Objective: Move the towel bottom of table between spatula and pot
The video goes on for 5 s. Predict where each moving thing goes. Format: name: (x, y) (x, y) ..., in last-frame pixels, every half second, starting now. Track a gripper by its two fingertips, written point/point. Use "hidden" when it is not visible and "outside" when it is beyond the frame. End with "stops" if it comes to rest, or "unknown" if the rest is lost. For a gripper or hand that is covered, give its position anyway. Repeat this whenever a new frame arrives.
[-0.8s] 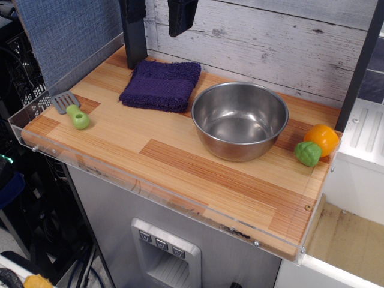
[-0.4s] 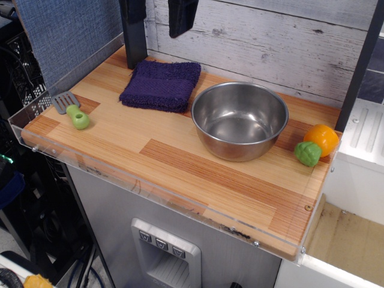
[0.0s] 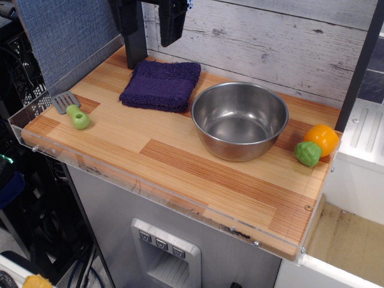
purple towel: (161, 86) (161, 86) (161, 86) (161, 86) (161, 86) (161, 85) (160, 94) (157, 108) (143, 132) (136, 141) (136, 142)
black robot gripper: (127, 35)/(166, 46) (126, 31)/(162, 41) (130, 40)/(165, 50) (134, 54)/(167, 64) (138, 68)/(169, 77) (141, 82)/(171, 91) (141, 94)/(170, 104) (138, 108)/(166, 120) (123, 130)/(150, 145) (120, 127)/(149, 143) (124, 76)/(155, 89)

